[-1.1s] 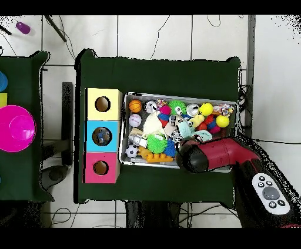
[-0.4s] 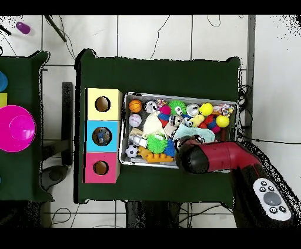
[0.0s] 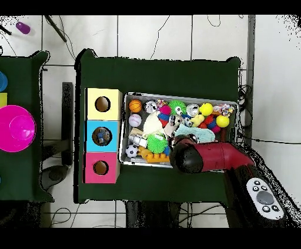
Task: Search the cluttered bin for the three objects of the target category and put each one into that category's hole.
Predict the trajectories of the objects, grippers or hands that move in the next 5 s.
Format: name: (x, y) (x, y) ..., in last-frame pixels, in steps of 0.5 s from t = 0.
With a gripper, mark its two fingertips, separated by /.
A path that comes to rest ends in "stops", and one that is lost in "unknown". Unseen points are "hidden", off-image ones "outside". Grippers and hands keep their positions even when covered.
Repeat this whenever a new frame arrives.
gripper: (178, 138)/(187, 135) (182, 132)/(191, 129) (189, 131)/(198, 128) (190, 134)/(199, 131) (188, 140)/(197, 137) (188, 148)/(197, 145) (187, 144)/(196, 142) (189, 136)/(197, 135) (189, 137)/(197, 135) (194, 144)/(203, 143) (201, 156)/(212, 156)

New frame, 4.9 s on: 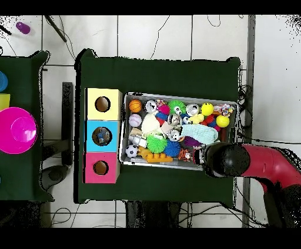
gripper: (201, 156)/(211, 155) (197, 152)/(207, 151) (185, 134)/(194, 133) (181, 127)/(190, 125) (179, 119)/(188, 118) (179, 115)/(188, 113) (184, 111)/(193, 108) (196, 112)/(204, 108) (202, 114)/(211, 110) (203, 113)/(212, 108) (202, 112)/(210, 107)

